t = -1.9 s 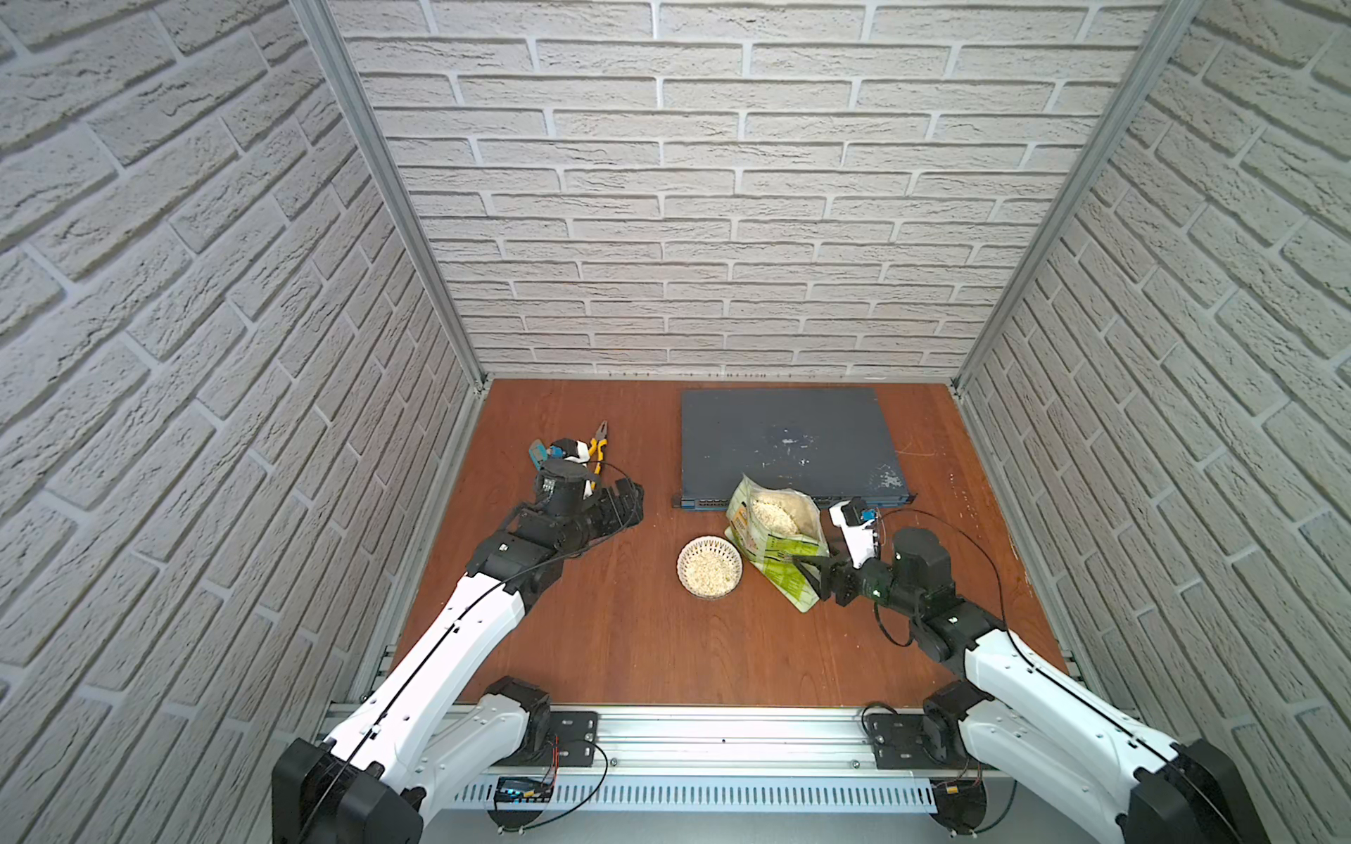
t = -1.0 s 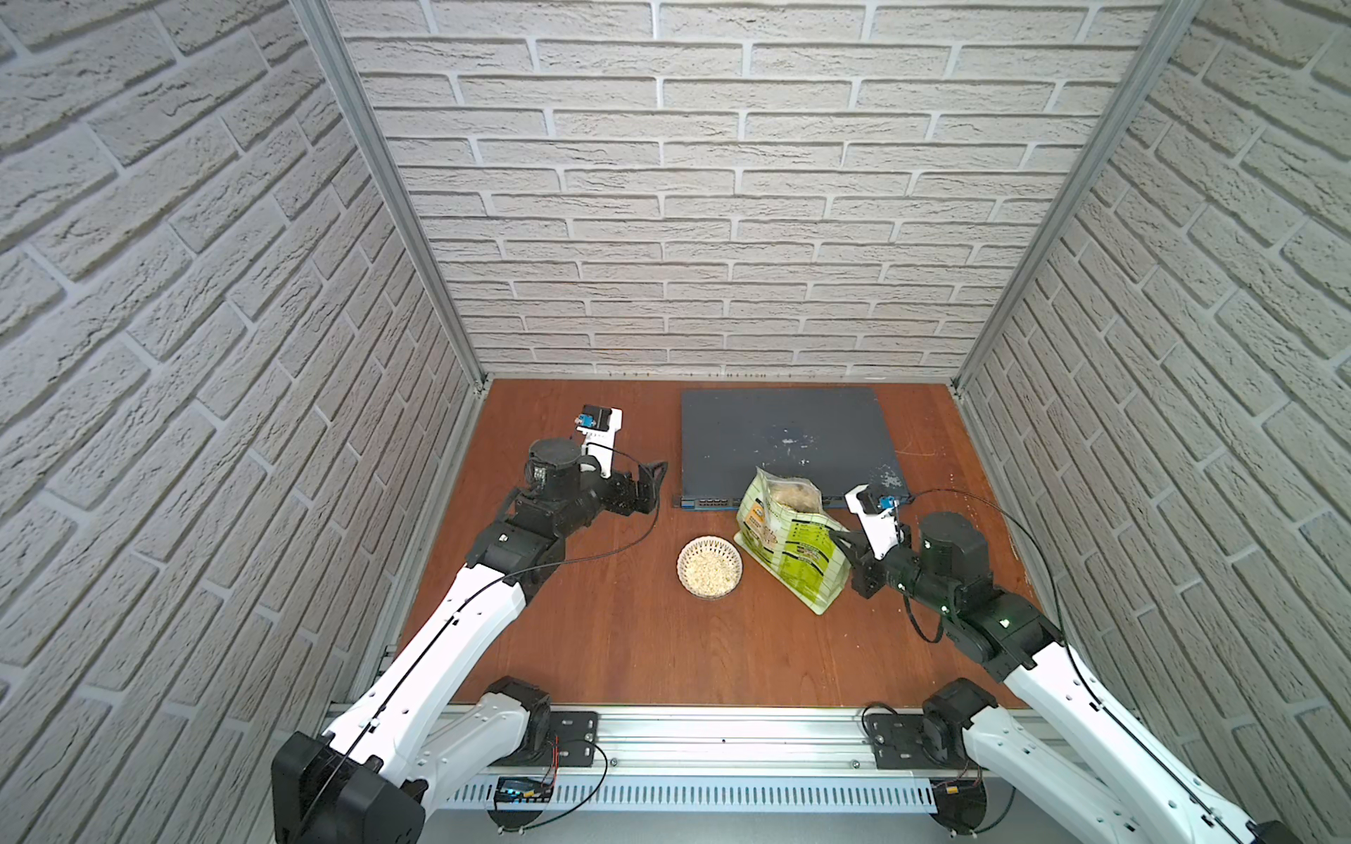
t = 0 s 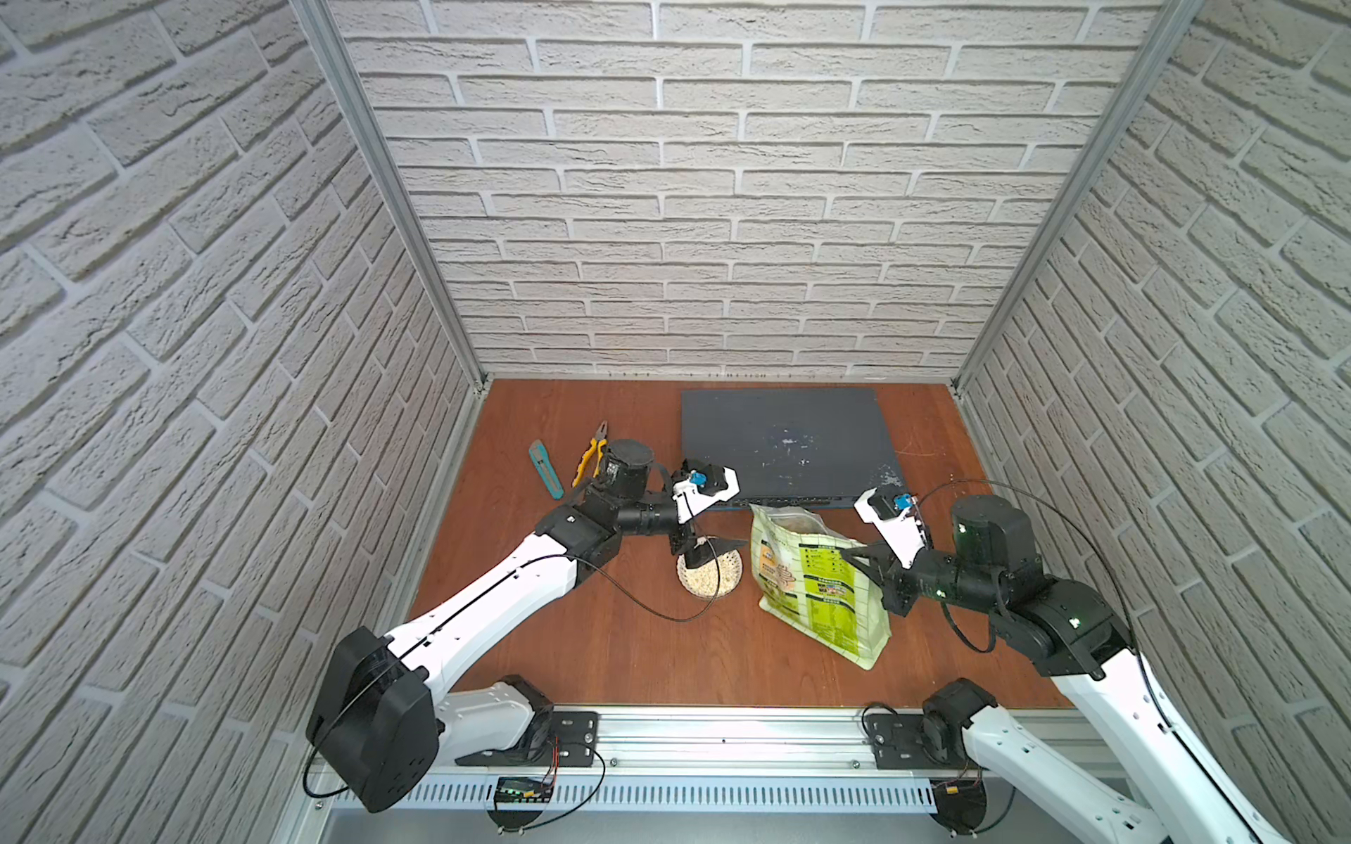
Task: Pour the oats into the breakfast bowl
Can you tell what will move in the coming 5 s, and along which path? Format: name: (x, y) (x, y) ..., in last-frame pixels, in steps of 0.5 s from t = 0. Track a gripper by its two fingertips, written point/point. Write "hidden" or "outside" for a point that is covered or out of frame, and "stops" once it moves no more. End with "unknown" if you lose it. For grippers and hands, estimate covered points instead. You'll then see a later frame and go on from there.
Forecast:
green and yellow oats bag: (819, 584) (813, 593) (810, 593) (802, 584) (752, 591) stops
white bowl of oats: (709, 565) (709, 565) (709, 565) (709, 565) (659, 565) stops
robot's left gripper: (738, 484)/(751, 543) (770, 506)/(774, 559) (778, 524)/(779, 557) (763, 546)/(764, 547) (730, 556)/(732, 568) (718, 555)/(723, 580) (712, 573)/(712, 574) stops
robot's right gripper: (842, 553)/(842, 552) (831, 563)/(832, 562) (825, 563)/(825, 562) (819, 557)/(820, 555) (791, 561)/(793, 555) (784, 571)/(788, 556) (782, 576)/(784, 564) (770, 571)/(770, 561) (763, 571)/(763, 565) (753, 567)/(753, 565) (742, 566)/(742, 561)

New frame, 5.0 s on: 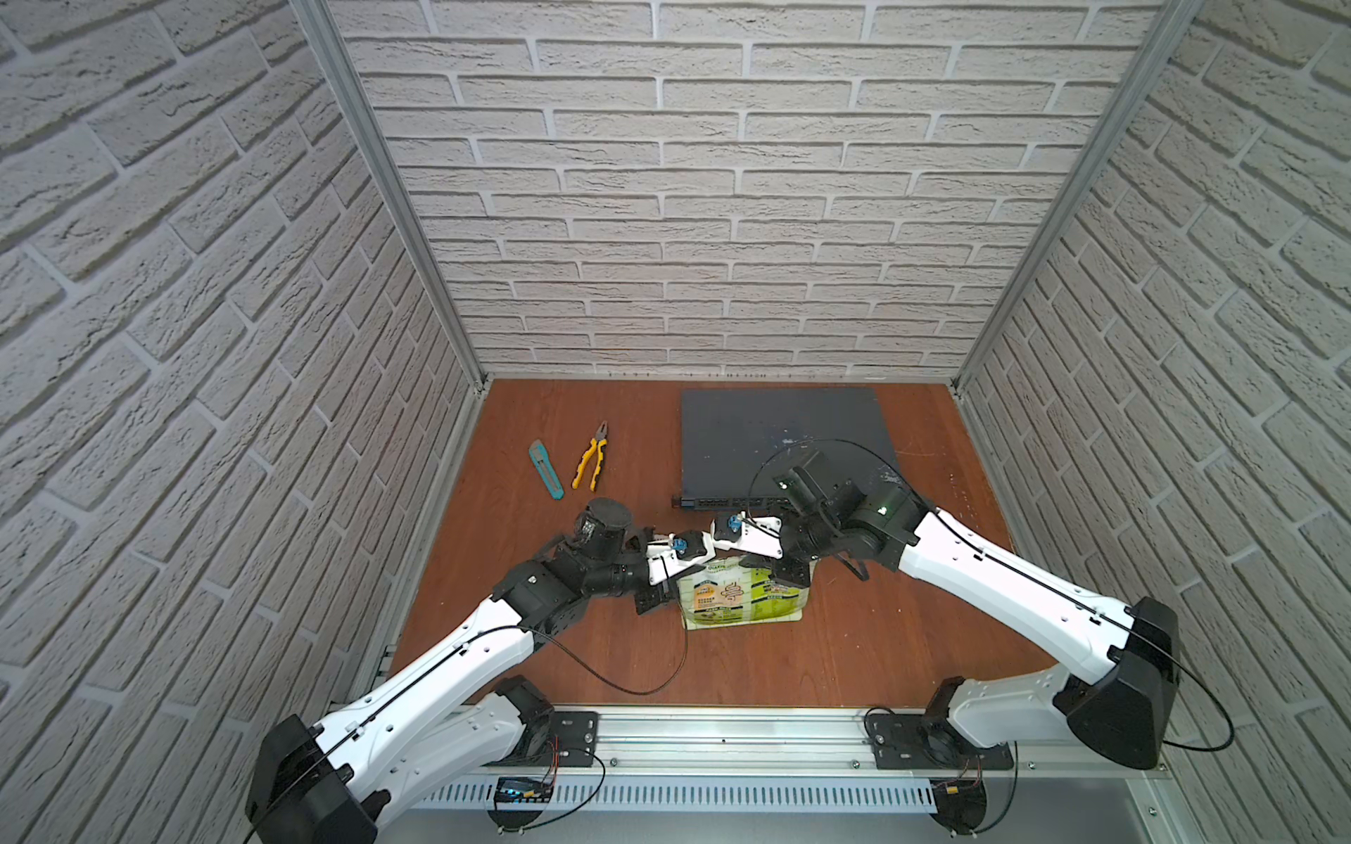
robot's right gripper: (742, 566)/(742, 561) (738, 567)/(738, 566) (735, 573)/(734, 559) (718, 577)/(716, 563) (723, 568)/(722, 566) (738, 563)/(738, 559) (757, 559)/(757, 557) (773, 553)/(773, 550) (788, 552)/(789, 543) (807, 551)/(807, 549) (807, 552)/(807, 550)

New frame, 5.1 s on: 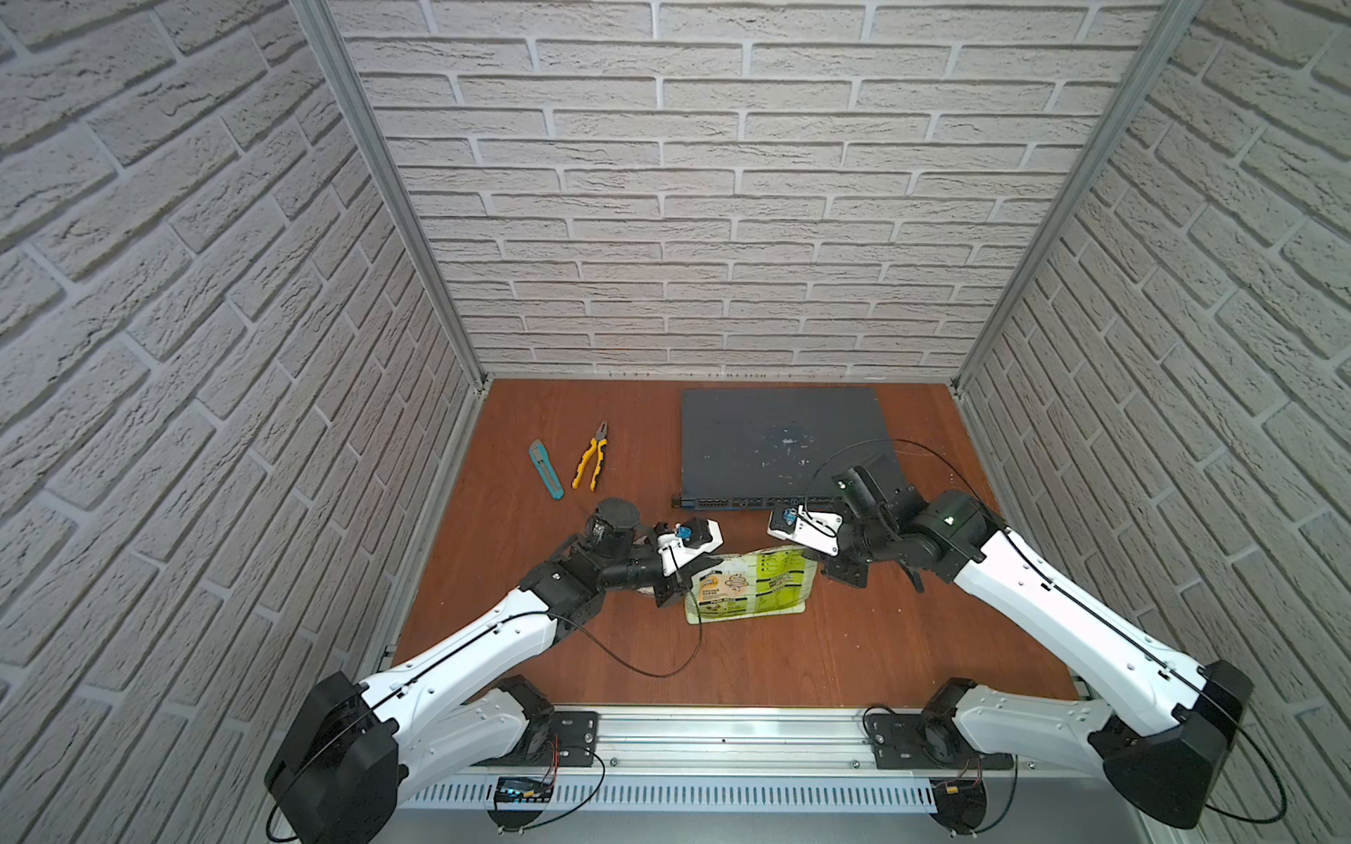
green and yellow oats bag: (749, 584) (747, 582) (746, 582) (747, 582) (747, 580) (752, 573) (760, 561) stops
robot's left gripper: (727, 560)/(727, 561) (716, 549)/(721, 563) (705, 558)/(706, 559) (707, 557)/(707, 559) (707, 556)/(707, 558) (708, 557)/(708, 559) (723, 531)/(724, 532) (718, 510)/(728, 537) (592, 475)/(645, 498) (486, 508)/(544, 491) (482, 524)/(536, 504)
robot's right gripper: (806, 555)/(807, 547) (793, 551)/(794, 549) (785, 558)/(786, 546) (757, 555)/(757, 551) (738, 561)/(737, 551) (726, 556)/(726, 554) (744, 529)/(744, 527) (770, 514)/(776, 488) (854, 477)/(905, 453) (878, 515)/(931, 517) (871, 504)/(920, 509)

